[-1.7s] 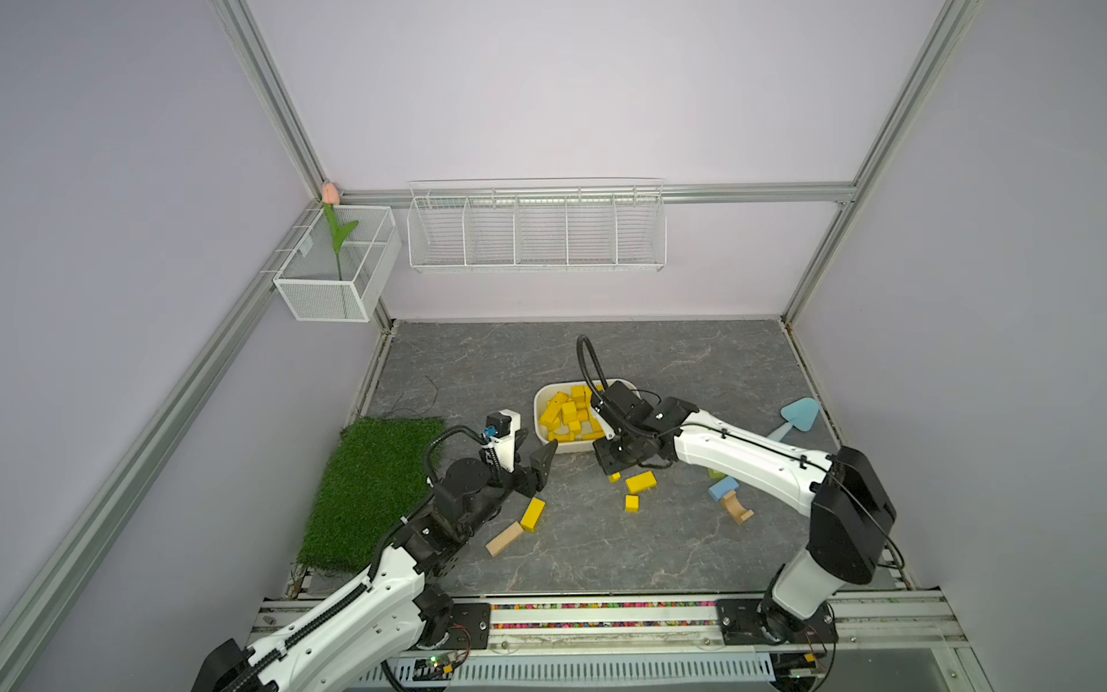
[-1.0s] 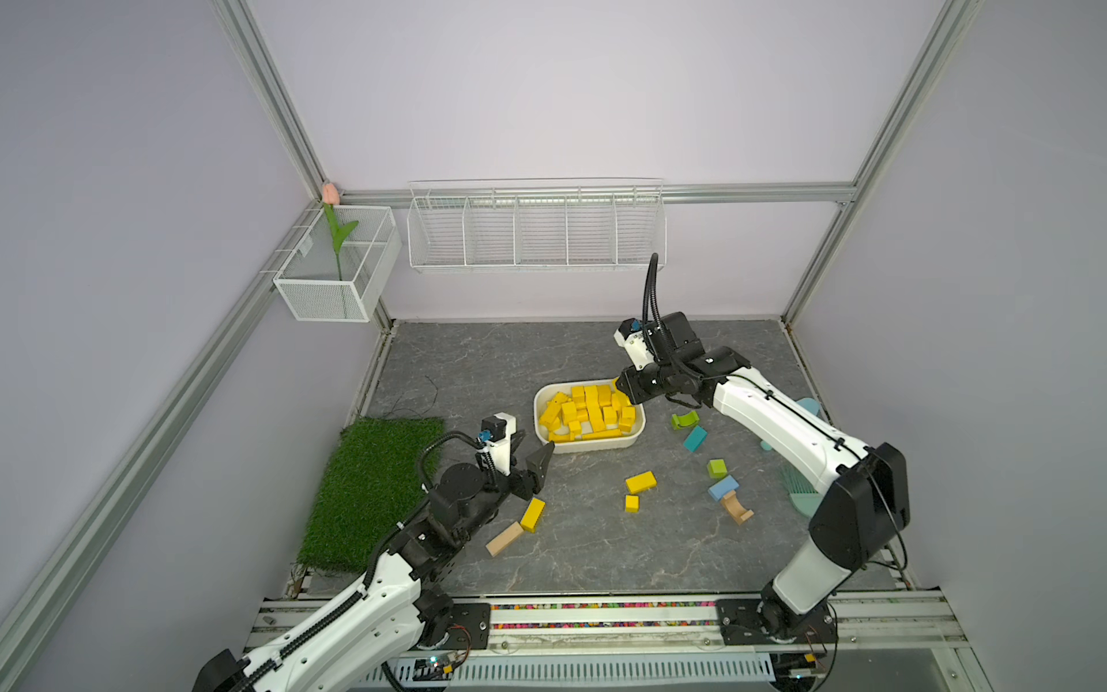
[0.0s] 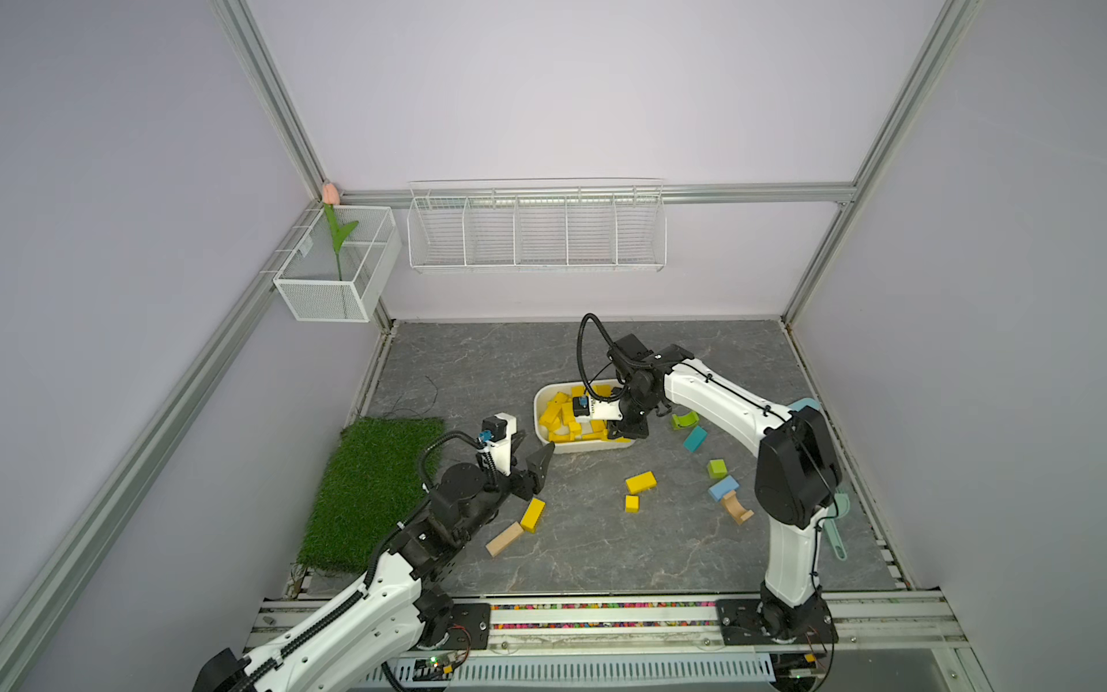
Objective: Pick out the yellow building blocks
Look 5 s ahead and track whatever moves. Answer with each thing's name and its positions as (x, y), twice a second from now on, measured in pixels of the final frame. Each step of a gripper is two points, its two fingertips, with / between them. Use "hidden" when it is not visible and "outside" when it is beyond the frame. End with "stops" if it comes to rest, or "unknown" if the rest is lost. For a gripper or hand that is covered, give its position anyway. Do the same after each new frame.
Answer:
robot's right gripper: (611, 435)/(610, 429) (607, 429)/(607, 424) (607, 449)/(602, 414) (605, 436)/(607, 398) (630, 404)/(660, 375) (646, 449)/(685, 446) (632, 497)/(658, 498) (625, 502)/(644, 504) (625, 502)/(637, 503) (630, 492)/(640, 493) (626, 441)/(637, 441)

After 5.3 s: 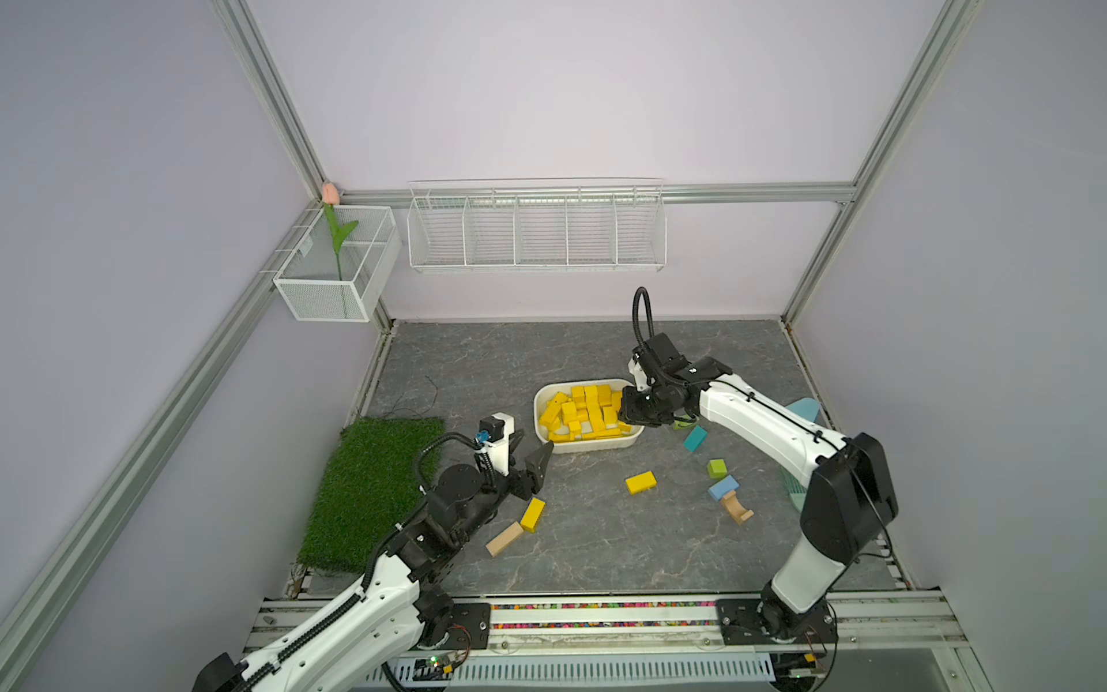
long yellow block: (533, 514) (533, 514) (533, 514) (533, 514) (533, 514) (533, 514) hidden hidden hidden hidden (586, 428)
robot's left gripper: (523, 432)/(551, 444) (523, 433)/(551, 445) (522, 433)/(550, 444) (523, 434)/(551, 445) (529, 434)/(554, 442) (529, 467)/(549, 470) (521, 505)/(546, 505) (511, 520)/(554, 521) (539, 500)/(547, 501) (582, 412)/(592, 414) (554, 395)/(598, 405)
robot's right gripper: (620, 415)/(630, 416) (613, 426)/(622, 427) (611, 427)/(624, 428) (613, 431)/(626, 431) (640, 480)/(656, 479) (645, 481)/(661, 482) (642, 489)/(661, 491) (647, 489)/(665, 493) (649, 490)/(667, 494) (651, 488)/(668, 492) (635, 469)/(655, 481)

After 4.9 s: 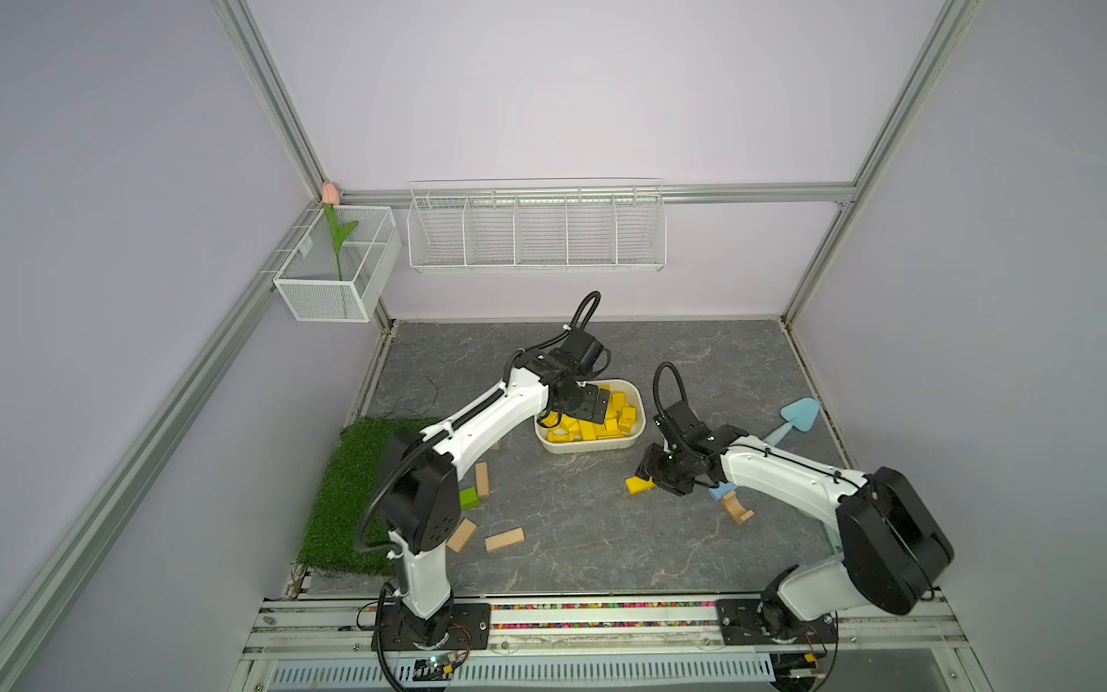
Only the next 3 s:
long yellow block: (640, 483) (640, 483) (640, 488) (635, 483) (611, 420) stops
robot's left gripper: (559, 402)/(601, 412) (512, 435)/(557, 442) (473, 447)/(518, 450) (446, 438)/(494, 439) (432, 428)/(487, 425) (419, 440)/(474, 437) (409, 450)/(455, 441)
robot's right gripper: (637, 472)/(657, 481) (640, 464)/(660, 476) (637, 477)/(654, 488) (635, 466)/(647, 472) (606, 396)/(628, 407) (708, 385)/(751, 387) (726, 409)/(767, 410)

